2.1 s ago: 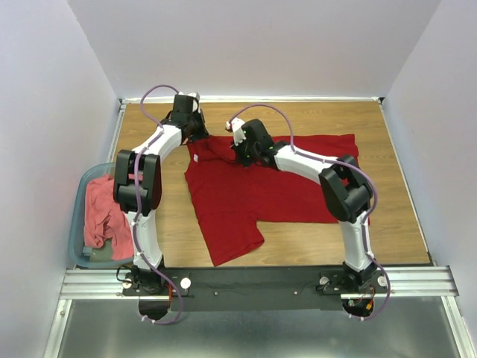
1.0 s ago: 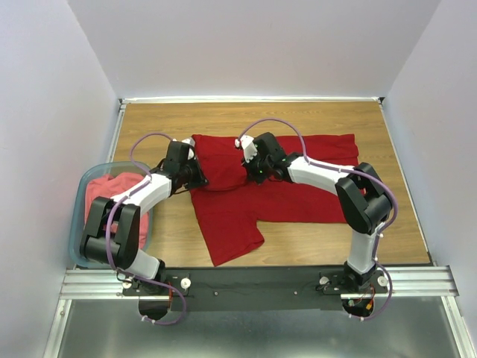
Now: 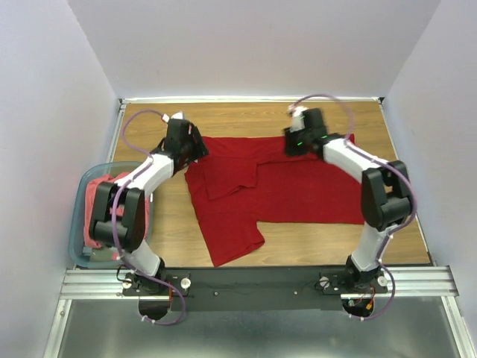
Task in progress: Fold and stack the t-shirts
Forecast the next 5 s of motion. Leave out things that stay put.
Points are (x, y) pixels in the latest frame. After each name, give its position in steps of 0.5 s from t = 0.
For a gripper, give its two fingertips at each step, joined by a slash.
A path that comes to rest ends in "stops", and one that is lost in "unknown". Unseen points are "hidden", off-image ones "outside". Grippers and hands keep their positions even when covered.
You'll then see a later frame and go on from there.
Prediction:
dark red t-shirt: (268, 189) (267, 188) (263, 185) (262, 184) (264, 183) (268, 181) (273, 177) stops
robot's left gripper: (192, 155)/(206, 150) (197, 145)/(200, 144) (189, 141)/(189, 141) (180, 133)/(192, 129) (192, 128)/(195, 127) (193, 132)/(195, 131) (185, 129)/(198, 124) (198, 169)/(214, 167) (198, 191)/(208, 190) (201, 198)/(210, 197) (199, 201)/(204, 200)
robot's right gripper: (284, 152)/(292, 150) (343, 141)/(347, 144) (352, 144)/(354, 147) (344, 129)/(346, 132) (334, 132)/(335, 134) (342, 130)/(343, 132) (344, 126)/(348, 132) (320, 150)/(331, 156) (314, 191)/(327, 195) (316, 191)/(329, 194) (320, 190)/(335, 194)

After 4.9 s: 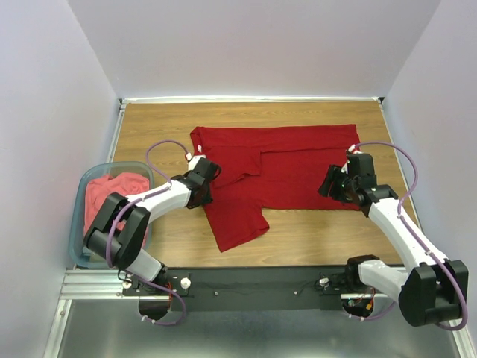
dark red t-shirt: (273, 177) (273, 177) (273, 177) (273, 177) (273, 178) (271, 179) (270, 177) (271, 167) (271, 161) stops
robot's left gripper: (199, 200)/(205, 200) (200, 201)/(207, 200) (206, 201)/(206, 201) (205, 202)/(205, 202) (205, 201)/(205, 201) (204, 197)/(204, 197) (204, 193)/(204, 193) (199, 171)/(199, 171) (198, 166)/(198, 166) (199, 160)/(199, 160) (194, 164)/(202, 162)
robot's right gripper: (320, 190)/(334, 194) (329, 186)/(345, 192) (357, 194)/(370, 204) (361, 202)/(370, 210) (368, 205)/(370, 207) (369, 204)/(369, 204) (370, 189)/(370, 189) (366, 174)/(366, 174) (362, 165)/(362, 165) (360, 163)/(360, 163) (354, 159)/(357, 162)

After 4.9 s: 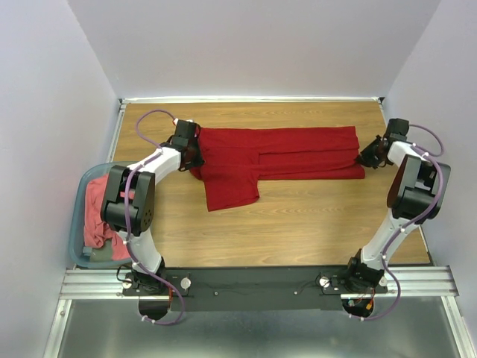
robot's left gripper: (196, 164)/(201, 163) (190, 160)/(207, 157) (214, 189)/(230, 188) (224, 196)/(226, 196) (225, 171)/(225, 171) (218, 137)/(218, 137) (216, 128)/(228, 129) (197, 139)/(212, 137) (192, 167)/(200, 165) (194, 172)/(199, 172) (195, 172)/(199, 171)
robot's right gripper: (355, 160)/(357, 161) (339, 147)/(353, 156) (319, 165)/(335, 172) (315, 174)/(331, 180) (315, 172)/(331, 178) (312, 173)/(327, 179) (306, 176)/(321, 180) (303, 174)/(318, 178) (334, 166)/(346, 175) stops

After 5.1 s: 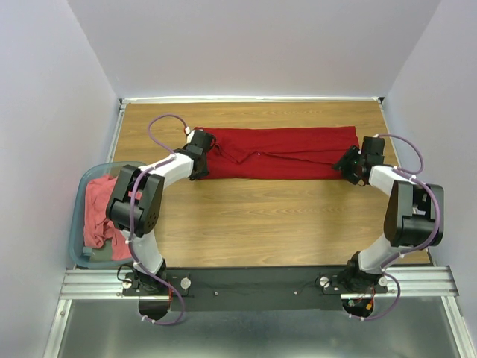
dark red t-shirt: (275, 154) (275, 154) (274, 154) (274, 154) (274, 154) (274, 154) (274, 154) (274, 154) (274, 154) (274, 159) (274, 167)
robot's left gripper: (194, 173)/(199, 173) (196, 174)/(196, 174) (187, 172)/(187, 172) (186, 174)/(186, 174) (176, 170)/(188, 167) (165, 160)/(180, 156) (163, 160)/(179, 156) (164, 160)/(179, 157) (186, 160)/(198, 158) (204, 167)/(207, 166) (199, 189)/(200, 189)
robot's right gripper: (333, 167)/(342, 175) (332, 168)/(341, 176) (335, 166)/(343, 174) (337, 165)/(344, 174) (343, 162)/(351, 170) (343, 161)/(350, 168) (343, 155)/(350, 163) (346, 136)/(352, 143) (355, 150)/(360, 158) (358, 166)/(359, 173) (363, 178)/(364, 185)

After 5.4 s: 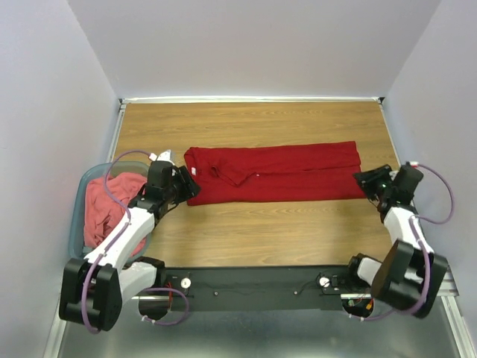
robot's left gripper: (189, 191)/(200, 187) (189, 171)/(202, 168) (187, 168)/(200, 166) (185, 167)/(198, 165) (186, 168)/(199, 165) (187, 169)/(200, 167) (187, 169)/(200, 167) (187, 170)/(200, 168) (191, 176)/(201, 174) (202, 172)/(213, 169) (211, 171)/(219, 170)
robot's right gripper: (355, 174)/(358, 180) (281, 168)/(286, 171) (248, 174)/(252, 178) (235, 177)/(239, 180) (241, 179)/(246, 182) (237, 178)/(241, 182) (237, 180)/(241, 183) (239, 184)/(240, 184) (239, 178)/(239, 178) (246, 162)/(246, 162) (246, 162)/(246, 162)

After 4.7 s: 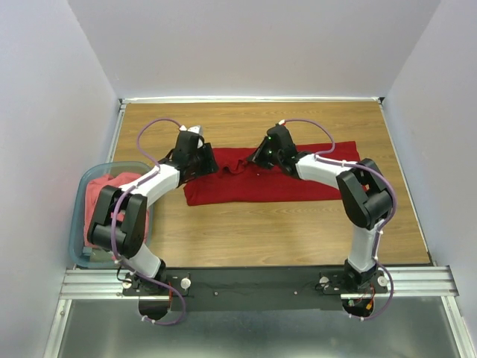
robot's left gripper: (206, 169)/(218, 167) (214, 176)/(220, 174) (215, 177)/(221, 174) (219, 174)/(223, 172) (218, 171)/(218, 171) (208, 160)/(208, 160) (202, 162)/(202, 162) (205, 168)/(205, 168) (202, 171)/(202, 171) (194, 163)/(208, 162) (213, 161)/(215, 161)
robot's right gripper: (247, 160)/(247, 160) (245, 163)/(245, 163) (246, 166)/(246, 166) (247, 168)/(247, 168) (249, 170)/(249, 170) (249, 173)/(249, 173) (251, 172)/(251, 172) (249, 180)/(249, 180) (252, 185)/(254, 185) (252, 177)/(254, 178) (241, 168)/(244, 169)

